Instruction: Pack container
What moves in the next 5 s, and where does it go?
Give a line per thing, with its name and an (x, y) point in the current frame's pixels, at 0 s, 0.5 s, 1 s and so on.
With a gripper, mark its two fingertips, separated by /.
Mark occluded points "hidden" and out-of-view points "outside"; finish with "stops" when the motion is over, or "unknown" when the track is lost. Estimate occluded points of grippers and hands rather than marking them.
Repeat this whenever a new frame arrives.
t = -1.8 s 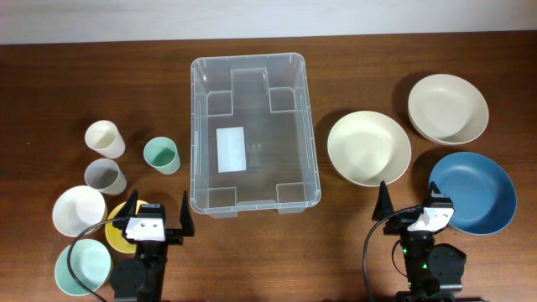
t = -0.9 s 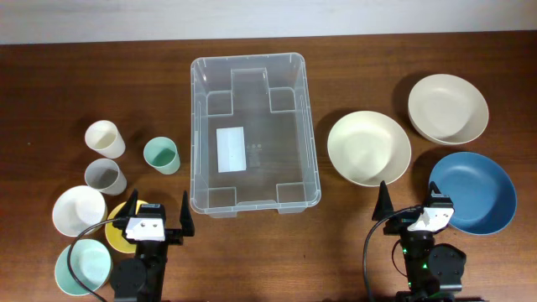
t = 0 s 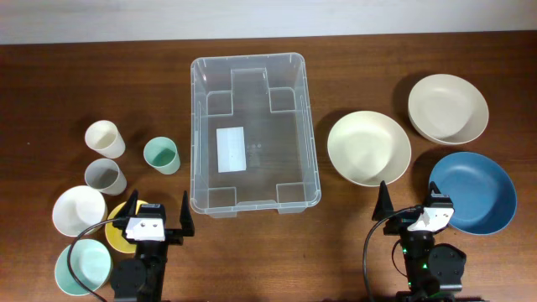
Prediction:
robot's left gripper: (137, 190)/(184, 192) (137, 190)/(184, 192) (137, 190)/(184, 192) (138, 190)/(184, 192) (138, 192)/(184, 194) (124, 165)/(175, 166) (126, 154)/(175, 152) (127, 149)/(176, 146) stops
robot's right gripper: (384, 183)/(427, 184) (384, 183)/(427, 184) (384, 183)/(427, 184) (383, 183)/(427, 184) (382, 184)/(423, 187) (387, 157)/(429, 164) (384, 138)/(429, 144) (391, 127)/(432, 135) (386, 141)/(423, 150) (381, 141)/(416, 151) (380, 151)/(412, 161)

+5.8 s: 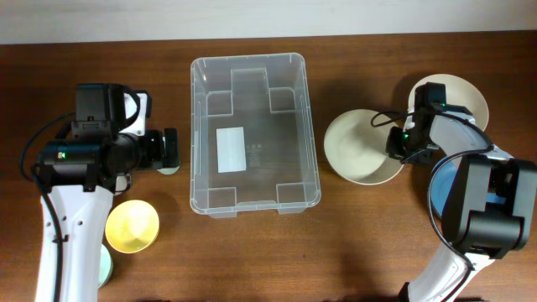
large cream bowl: (364, 147) (360, 143) (357, 141) (355, 136) (363, 123) (369, 94) (322, 77) (262, 89) (242, 99) (244, 105) (249, 117)
robot's right gripper: (392, 156)/(397, 158) (390, 154)/(391, 155) (389, 153)/(389, 153) (385, 147)/(385, 147) (399, 133)/(399, 133) (411, 102)/(411, 102) (363, 72)/(363, 72) (288, 68)/(288, 68) (279, 93)/(279, 93) (276, 89)/(278, 88) (273, 89)/(280, 88)

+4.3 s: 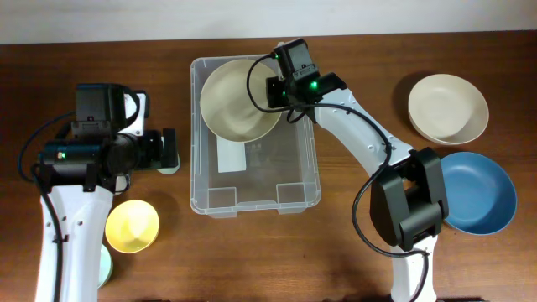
large cream bowl: (241, 100) (248, 112) (250, 123) stops
large beige bowl: (448, 109) (448, 109) (448, 109) (448, 109) (448, 109) (448, 109) (449, 110) (449, 110) (453, 104) (457, 97) (425, 77)
robot's right gripper: (276, 89)/(277, 88) (275, 89)/(279, 88) (269, 91)/(285, 89) (336, 45)/(379, 38) (413, 85)/(453, 85) (397, 106)/(434, 106) (396, 110)/(431, 112) (398, 107)/(427, 109) (407, 109)/(416, 109) (418, 107)/(418, 107) (415, 55)/(415, 55)

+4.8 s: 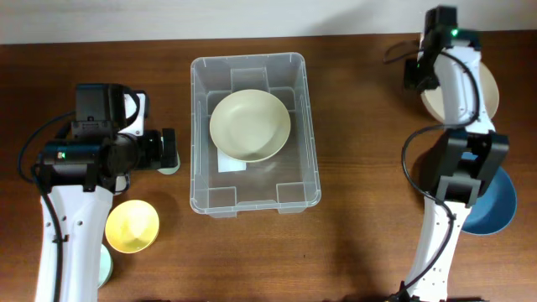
large beige bowl: (460, 92) (373, 53) (297, 51) (258, 93) (252, 112) (251, 119) stops
robot's left gripper: (124, 149)/(173, 146) (115, 155)/(164, 150) (100, 160)/(149, 151) stops
robot's right gripper: (418, 84)/(418, 84) (357, 38)/(357, 38) (250, 94)/(250, 94) (239, 137)/(239, 137) (235, 145)/(239, 130) (270, 85)/(293, 70) (431, 89)/(471, 116) (451, 140)/(476, 172) (433, 144)/(457, 175) (426, 156)/(448, 186) (434, 167)/(440, 174)

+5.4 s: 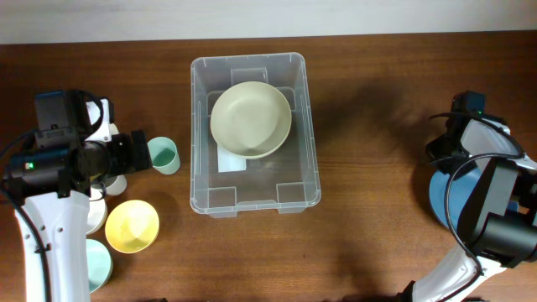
large blue bowl: (473, 197) (466, 154) (373, 60) (269, 66) (255, 97) (250, 119) stops
robot's right gripper: (443, 169)/(443, 169) (426, 123)/(426, 123) (313, 74)/(313, 74) (241, 111)/(241, 111) (236, 129)/(239, 121) (238, 122)/(243, 114) (318, 66)/(318, 66) (353, 75)/(353, 75) (368, 62)/(406, 71) (396, 83)/(450, 89) (407, 142)/(464, 151)

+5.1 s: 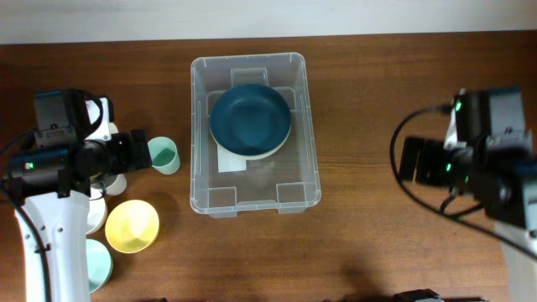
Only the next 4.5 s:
cream cup: (105, 139) (105, 139) (105, 139) (105, 139) (105, 139) (105, 139) (103, 118) (153, 95) (257, 118) (276, 143)
robot's left gripper: (96, 159)/(146, 149) (76, 145)/(124, 128) (57, 140)/(100, 122) (56, 135)/(101, 124) (72, 148)/(111, 138) (92, 146)/(99, 144) (89, 131)/(89, 130) (143, 82)/(143, 82) (249, 120)/(250, 121) (263, 145)/(264, 145)
robot's right gripper: (404, 158)/(459, 166) (385, 188)/(435, 193) (408, 176)/(456, 190) (426, 174)/(466, 200) stops

